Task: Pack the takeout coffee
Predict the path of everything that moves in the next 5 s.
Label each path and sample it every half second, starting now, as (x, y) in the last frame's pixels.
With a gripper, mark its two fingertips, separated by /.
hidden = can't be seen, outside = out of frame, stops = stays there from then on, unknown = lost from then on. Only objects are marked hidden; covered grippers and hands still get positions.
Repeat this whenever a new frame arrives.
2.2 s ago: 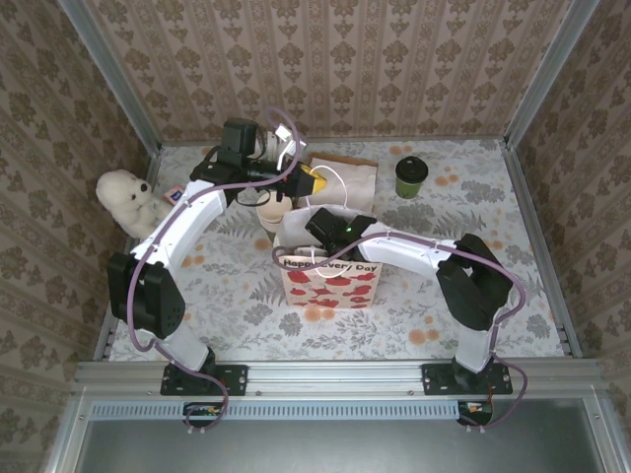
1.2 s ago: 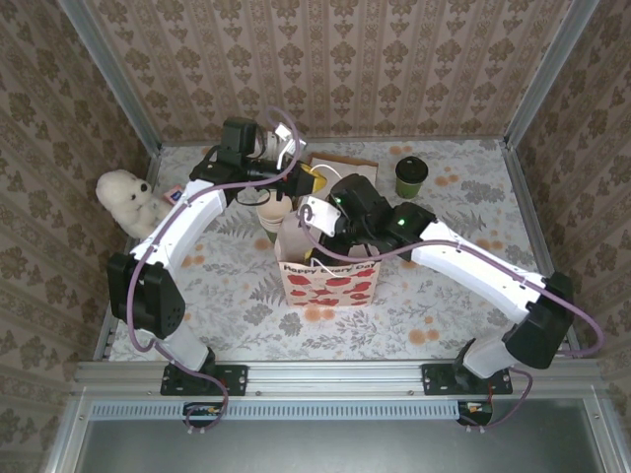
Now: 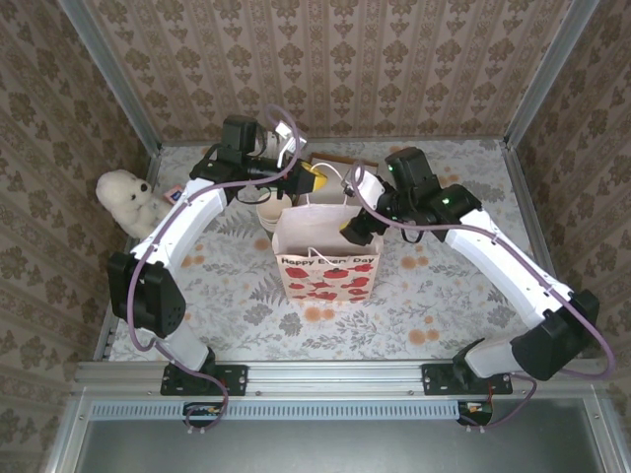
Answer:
red and white paper bag: (327, 253) (327, 253) (323, 255) (321, 256) (320, 256) (319, 255) (317, 254) stops
brown cardboard cup carrier: hidden hidden hidden (324, 266) (322, 265) (319, 264) (315, 262) (315, 262) (315, 262) (311, 257) (311, 257)
robot's left gripper: (325, 181)/(325, 181) (325, 183)/(325, 183) (325, 181)/(326, 184) (316, 161)/(322, 178) (294, 150)/(314, 166) (274, 149)/(300, 157) (248, 159)/(280, 158) (196, 232)/(234, 221) (243, 279)/(275, 264) (247, 271)/(276, 253) (246, 269)/(275, 250)
robot's right gripper: (342, 227)/(359, 197) (340, 221)/(345, 206) (339, 217)/(339, 216) (347, 225)/(348, 224) (341, 229)/(342, 229) (343, 230)/(344, 230) (336, 231)/(352, 228) (329, 231)/(354, 225) (320, 237)/(356, 227) (318, 246)/(352, 234) (342, 233)/(376, 213)

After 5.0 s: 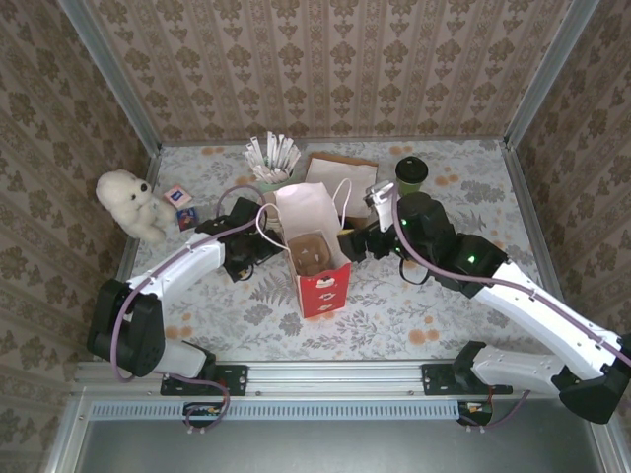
green coffee cup with black lid: (410, 176) (410, 176) (410, 176) (410, 176) (410, 176) (410, 176) (409, 176) (409, 177) (410, 177) (412, 205) (399, 235)
robot's left gripper: (246, 269)/(275, 250) (246, 263)/(274, 243) (224, 254)/(252, 232) (213, 236)/(241, 212) (207, 233)/(233, 207) (216, 235)/(242, 210) (220, 234)/(244, 209) (220, 234)/(245, 209) (220, 234)/(245, 210) (224, 227)/(251, 206) (237, 205)/(267, 188)
robot's right gripper: (342, 232)/(376, 212) (350, 201)/(387, 183) (387, 174)/(426, 172) (406, 164)/(442, 165) (405, 169)/(437, 171) (401, 171)/(431, 173) (402, 169)/(425, 172) (400, 173)/(427, 176) (401, 174)/(425, 178) (403, 199)/(428, 203) (388, 232)/(415, 234)

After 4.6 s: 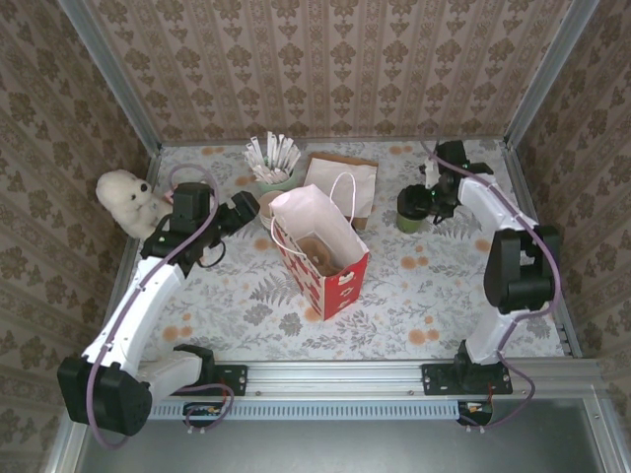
green coffee cup with black lid: (412, 212) (396, 240) stops
robot's left gripper: (225, 225)/(252, 204) (242, 203)/(272, 187) (261, 198)/(289, 194) (288, 190)/(305, 191) (317, 182)/(332, 184) (309, 175)/(335, 180) (266, 175)/(295, 178) (262, 177)/(291, 178) (257, 178)/(286, 178) stops
robot's right gripper: (401, 208)/(427, 212) (385, 235)/(413, 236) (383, 237)/(416, 238) (386, 225)/(421, 229) (381, 229)/(416, 233) (378, 232)/(414, 233) (378, 242)/(414, 241) (377, 243)/(413, 241) (378, 241)/(413, 239) stops

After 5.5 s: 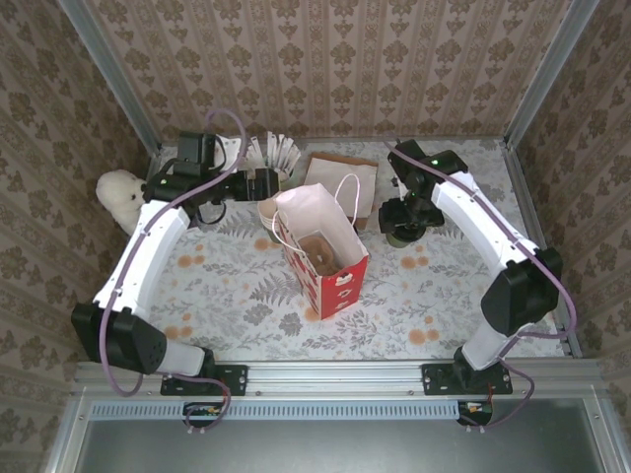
green coffee cup with black lid: (404, 230) (409, 222) (402, 222) (376, 228) (336, 231) (328, 237) (331, 237) (333, 238) (327, 240) (326, 238) (318, 236)
robot's left gripper: (244, 184)/(275, 183) (238, 194)/(270, 191) (241, 195)/(272, 191) (247, 196)/(278, 192) (242, 197)/(274, 193) (264, 226)/(281, 223) (275, 235)/(277, 235) (274, 237)/(274, 237) (272, 236)/(272, 236) (274, 235)/(274, 235) (280, 236)/(280, 236)
robot's right gripper: (390, 230)/(422, 226) (395, 223)/(430, 216) (388, 223)/(425, 216) (366, 233)/(402, 223) (320, 238)/(356, 225) (311, 244)/(346, 231) (313, 247)/(348, 234) (318, 245)/(352, 234) (310, 246)/(344, 234) (310, 247)/(342, 235) (303, 242)/(336, 232)

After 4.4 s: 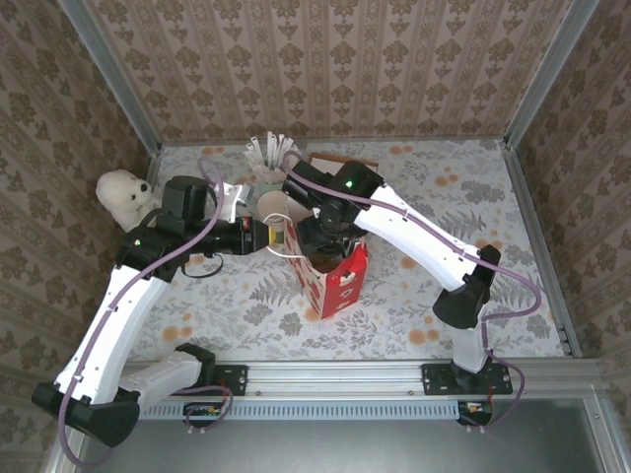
red and white paper bag: (323, 250) (320, 250) (317, 250) (316, 249) (315, 248) (313, 247) (312, 248) (312, 250) (310, 252) stops
green coffee cup with black lid: (327, 238) (319, 236) (317, 235) (323, 235) (329, 236) (327, 239) (320, 247) (323, 251) (324, 251) (324, 252) (319, 255)
robot's left gripper: (274, 235)/(274, 235) (279, 235)/(279, 235) (281, 235)/(282, 235) (280, 234)/(280, 234) (276, 235)/(276, 235) (275, 236)/(275, 236) (277, 238)/(277, 238) (275, 236)/(276, 236) (234, 193)/(256, 198) (261, 202)/(278, 207) (273, 205)/(273, 205)
robot's right gripper: (313, 245)/(345, 234) (303, 242)/(336, 232) (298, 236)/(333, 227) (300, 244)/(335, 236) (308, 240)/(343, 232) (314, 241)/(349, 234) (302, 247)/(336, 237) (312, 254)/(344, 241) (308, 257)/(339, 242) (311, 257)/(340, 241) (307, 261)/(335, 243)

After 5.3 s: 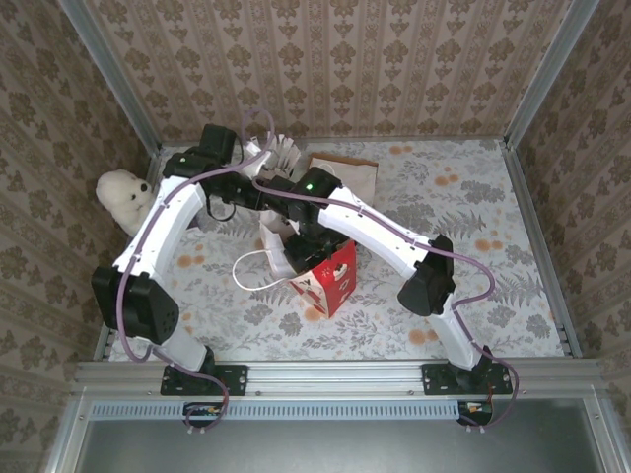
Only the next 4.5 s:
red and white paper bag: (310, 256) (312, 250) (311, 248) (310, 247) (312, 245) (312, 242) stops
robot's right gripper: (306, 265)/(332, 247) (307, 257)/(335, 241) (315, 260)/(343, 243) (304, 268)/(331, 251) (310, 254)/(338, 237) (317, 259)/(345, 242) stops

